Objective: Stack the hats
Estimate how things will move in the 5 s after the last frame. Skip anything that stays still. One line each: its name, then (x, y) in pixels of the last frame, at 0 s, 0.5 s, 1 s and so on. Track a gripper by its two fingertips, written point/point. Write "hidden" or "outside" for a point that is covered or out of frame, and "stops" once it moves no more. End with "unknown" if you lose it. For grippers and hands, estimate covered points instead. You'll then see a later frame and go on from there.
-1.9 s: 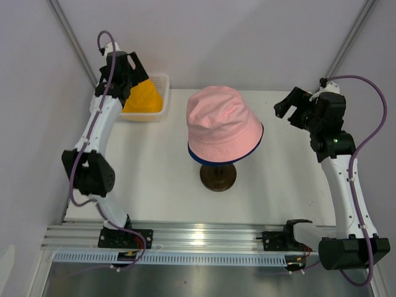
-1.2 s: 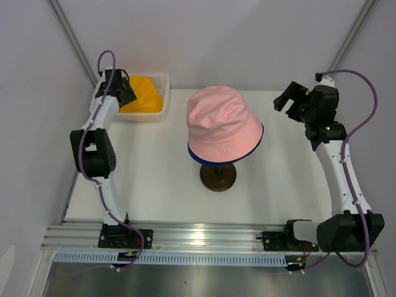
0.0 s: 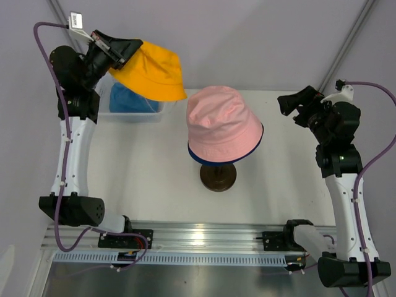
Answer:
yellow bucket hat: (150, 72) (184, 56) (211, 79) (217, 104) (218, 109) (217, 113) stops
robot's left gripper: (141, 40)/(141, 40) (164, 9)/(164, 9) (201, 58)/(201, 58) (197, 89)/(197, 89) (197, 99)/(197, 99) (196, 113)/(196, 113) (189, 107)/(189, 107) (190, 108)/(190, 108) (188, 109)/(188, 109) (148, 123)/(152, 118) (178, 150)/(177, 140)
robot's right gripper: (281, 97)/(298, 106) (280, 100)/(297, 109) (281, 102)/(299, 111) (276, 99)/(290, 109) (279, 95)/(289, 105) (274, 99)/(277, 109) (268, 111)/(265, 122) (263, 118)/(258, 129) (249, 117)/(248, 120) (247, 120)/(247, 120) (249, 125)/(249, 125)

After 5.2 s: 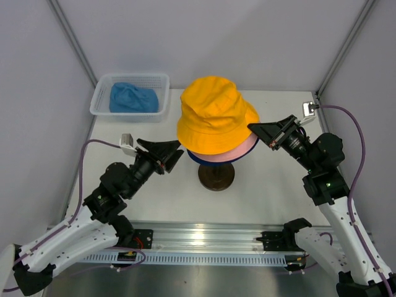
pink bucket hat: (220, 125) (220, 125) (220, 124) (220, 124) (220, 124) (218, 124) (219, 124) (218, 122) (218, 122) (220, 117) (221, 113)
navy bucket hat: (222, 130) (222, 130) (222, 129) (222, 129) (221, 129) (220, 129) (220, 129) (219, 128) (219, 127) (220, 123) (221, 118)
dark wooden hat stand: (216, 168) (216, 168) (217, 167) (217, 167) (216, 167) (215, 166) (215, 166) (214, 165) (214, 165) (216, 159) (216, 154)
robot's left gripper: (182, 149)/(180, 141) (184, 144)/(181, 135) (172, 146)/(167, 139) (181, 136)/(178, 131) (186, 130)/(186, 130) (182, 141)/(182, 141) (188, 144)/(188, 144) (182, 149)/(183, 146) (149, 126)/(151, 120) (169, 121)/(175, 117) (159, 106)/(167, 102)
robot's right gripper: (249, 124)/(249, 124) (248, 124)/(248, 124) (248, 122)/(248, 122) (248, 122)/(248, 122) (247, 121)/(247, 121) (248, 121)/(248, 121) (250, 122)/(251, 123) (249, 110)/(254, 114) (255, 104)/(256, 105) (246, 90)/(246, 90) (224, 77)/(224, 77)

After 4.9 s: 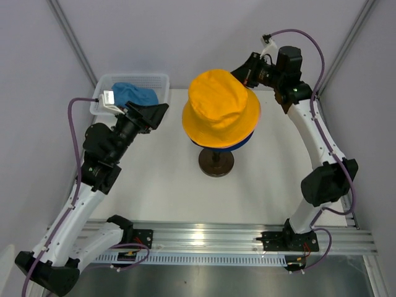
robot's left gripper: (158, 107)/(167, 104) (176, 112)/(183, 107) (178, 111)/(182, 108) (179, 112)/(183, 108) (182, 114)/(185, 109) (186, 111)/(186, 111) (187, 112)/(187, 112) (184, 116)/(184, 116) (161, 118)/(174, 113) (118, 77)/(135, 65) (123, 95)/(137, 85)
robot's right gripper: (227, 77)/(227, 77) (219, 80)/(219, 80) (223, 84)/(228, 85) (259, 84)/(273, 90) (260, 98)/(270, 104) (249, 101)/(255, 105) (253, 103)/(253, 103) (251, 102)/(251, 102) (262, 89)/(274, 96) (288, 94)/(305, 105) (286, 96)/(303, 107)

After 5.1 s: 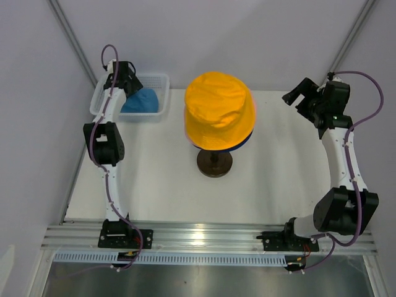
light blue bucket hat: (134, 100) (136, 98) (150, 53) (183, 76) (203, 83) (205, 81) (210, 78) (216, 81) (222, 89) (219, 93) (221, 94)
robot's left gripper: (125, 97)/(137, 88) (132, 83)/(132, 83) (124, 21)/(124, 21) (172, 48)/(172, 48) (196, 57)/(196, 57) (196, 51)/(196, 51) (204, 54)/(204, 54) (203, 66)/(203, 66) (207, 73)/(212, 75) (148, 87)/(167, 87) (169, 115)/(174, 104)
robot's right gripper: (284, 97)/(300, 109) (281, 89)/(295, 101) (283, 70)/(293, 78) (271, 74)/(276, 77) (254, 85)/(253, 92) (263, 71)/(253, 81) (241, 58)/(235, 67) (232, 59)/(232, 60) (251, 73)/(252, 73) (244, 88)/(245, 88) (249, 95)/(250, 96)

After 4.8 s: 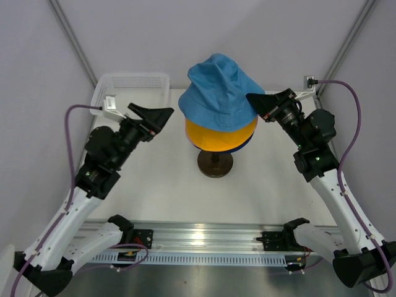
light blue bucket hat: (220, 95) (221, 94) (220, 94) (220, 95) (220, 97) (217, 101) (217, 109) stops
robot's left gripper: (161, 116)/(170, 107) (179, 102)/(180, 91) (186, 95)/(186, 95) (185, 96)/(185, 96) (181, 102)/(181, 102) (183, 112)/(183, 112) (182, 120)/(182, 120) (188, 119)/(188, 119) (188, 118)/(188, 118) (187, 118)/(187, 119) (175, 117)/(187, 118)
robot's right gripper: (247, 94)/(248, 94) (248, 94)/(249, 95) (248, 94)/(250, 95) (255, 96)/(256, 97) (258, 95)/(258, 95) (254, 97)/(254, 97) (255, 106)/(255, 106) (251, 106)/(251, 106) (251, 107)/(251, 107) (251, 108)/(252, 108) (261, 103)/(266, 104)

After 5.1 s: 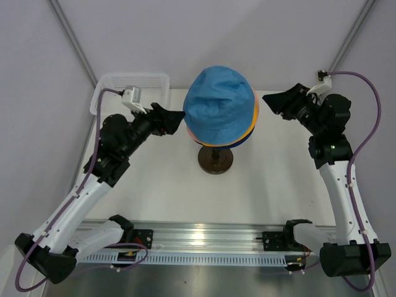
light blue bucket hat: (218, 106) (218, 106) (225, 110) (226, 111) (226, 111) (226, 111) (226, 111) (226, 111) (224, 109) stops
robot's left gripper: (167, 111)/(183, 111) (166, 87)/(177, 83) (188, 105)/(194, 104) (176, 124)/(183, 123) (164, 84)/(176, 85) (187, 83)/(196, 82) (196, 84)/(201, 82) (198, 83)/(199, 83) (193, 92)/(193, 92) (187, 97)/(187, 97) (188, 98)/(188, 98)
robot's right gripper: (264, 96)/(270, 98) (250, 89)/(255, 92) (239, 81)/(245, 85) (226, 74)/(233, 78) (272, 75)/(282, 84) (278, 109)/(284, 115) (262, 117)/(265, 124) (260, 118)/(261, 120) (261, 110)/(261, 110) (256, 106)/(256, 106) (253, 105)/(253, 105)

